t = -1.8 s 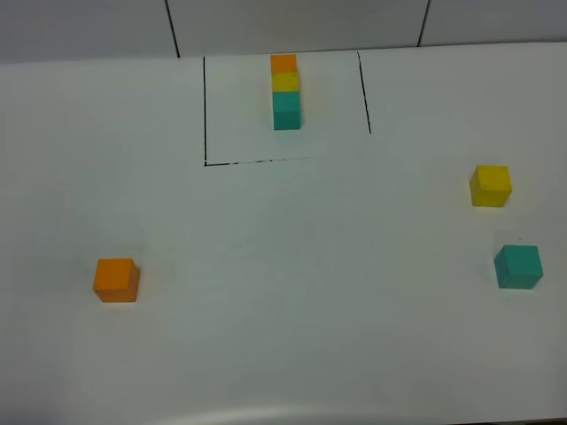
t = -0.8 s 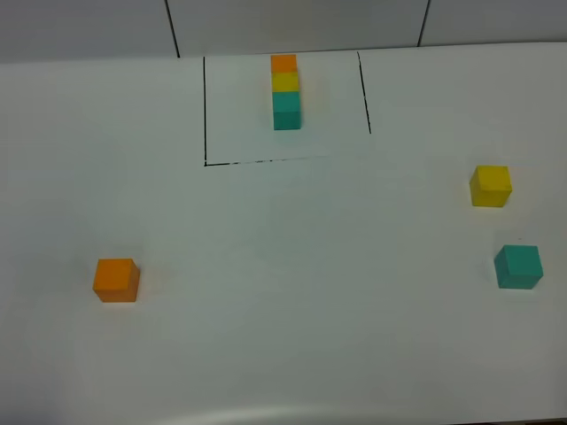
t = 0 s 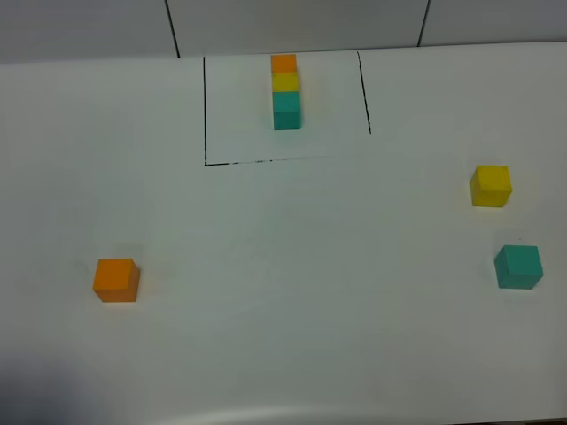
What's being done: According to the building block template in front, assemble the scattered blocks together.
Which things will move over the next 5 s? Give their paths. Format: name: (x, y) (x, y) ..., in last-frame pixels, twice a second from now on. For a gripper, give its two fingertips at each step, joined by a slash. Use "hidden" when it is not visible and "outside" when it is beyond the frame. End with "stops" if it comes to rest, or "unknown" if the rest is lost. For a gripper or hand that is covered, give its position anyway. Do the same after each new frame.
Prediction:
orange cube: (117, 280) (117, 280) (117, 280) (117, 280) (117, 280) (117, 280) (120, 266) (126, 241) (182, 227) (241, 213) (290, 203)
left gripper: outside outside (121, 267)/(29, 273) (129, 273)/(40, 278) (144, 283)/(61, 285) (145, 285)/(83, 285) (137, 270)/(101, 264) (136, 247)/(115, 230) (187, 238)/(175, 216) (241, 229)/(236, 202) (287, 224)/(289, 193)

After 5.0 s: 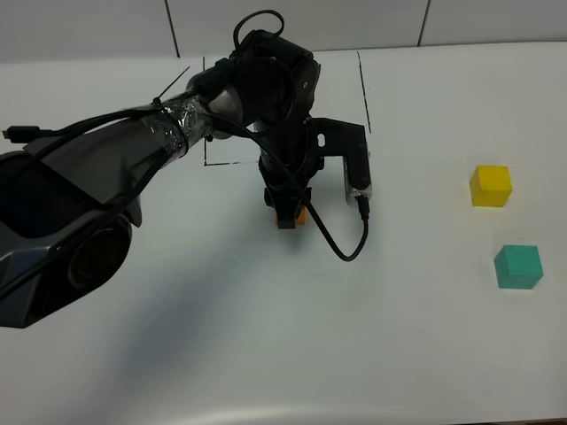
left gripper: (287, 225)/(289, 194) (291, 225)/(288, 185) (298, 215)/(286, 171) (242, 132)/(220, 107) (132, 86)/(104, 78) outside outside outside outside outside outside

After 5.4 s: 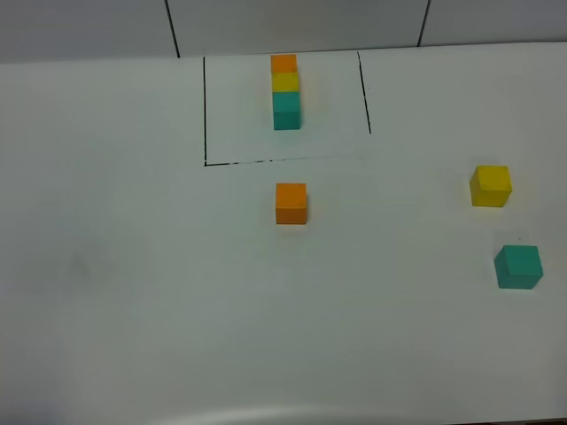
yellow cube: (491, 186) (491, 186) (491, 186) (491, 186) (491, 186) (491, 186) (491, 186) (491, 186) (491, 186) (492, 185) (428, 200)
right gripper: outside outside outside outside outside outside (490, 182)/(565, 177) (477, 182)/(549, 178) (472, 186)/(528, 182) (479, 192)/(516, 188) (433, 220)/(441, 196)

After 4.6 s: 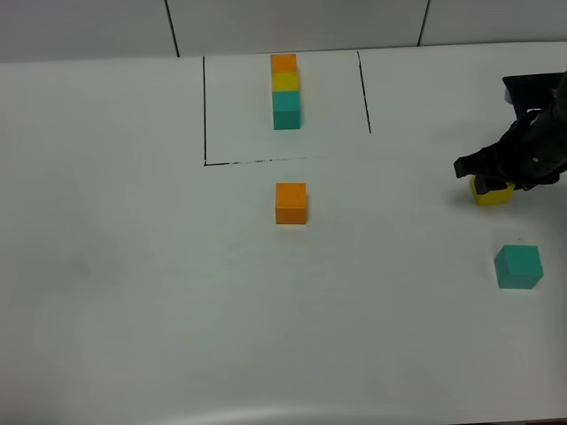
yellow cube: (492, 184) (403, 206) (349, 200) (337, 202) (325, 204) stops
right gripper: (479, 192)/(516, 187) (415, 230)/(412, 200) (365, 220)/(356, 190) (354, 223)/(344, 192) (342, 225)/(332, 194) (341, 226)/(330, 195) (342, 229)/(333, 186) (384, 239)/(397, 204) (439, 251)/(480, 232) (493, 263)/(564, 259) (485, 269)/(559, 267)

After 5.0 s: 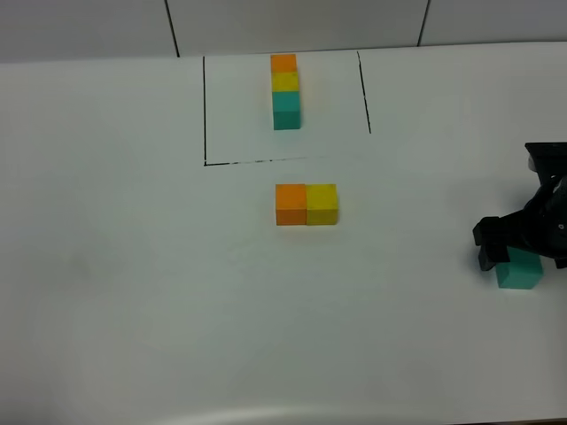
teal cube: (518, 267) (521, 267) (497, 250) (406, 206) (369, 199) (372, 206) (368, 203) (357, 201) (353, 202) stops
right gripper: (485, 269)/(559, 267) (497, 277)/(550, 276) (487, 270)/(518, 258) (417, 238)/(414, 204) (385, 227)/(376, 194) (387, 233)/(378, 200) (382, 231)/(374, 197) (370, 231)/(363, 197) (364, 232)/(357, 198) stops

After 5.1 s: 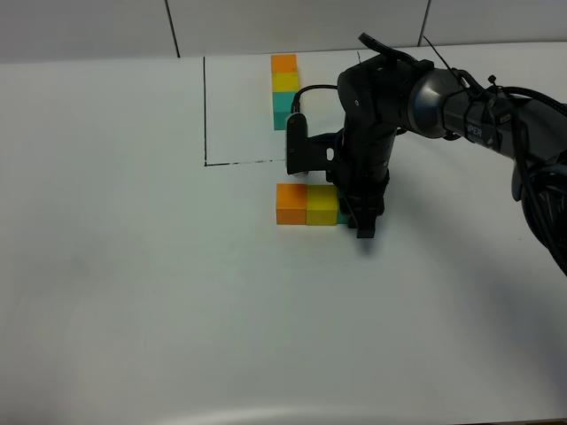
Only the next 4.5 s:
right gripper: (364, 234)/(356, 198) (362, 235)/(356, 194) (367, 230)/(371, 179) (413, 210)/(425, 174) (457, 234)/(458, 198) (501, 258)/(490, 221) (398, 232)/(395, 185) (331, 237)/(333, 184) (331, 237)/(330, 183) (329, 232)/(329, 186)

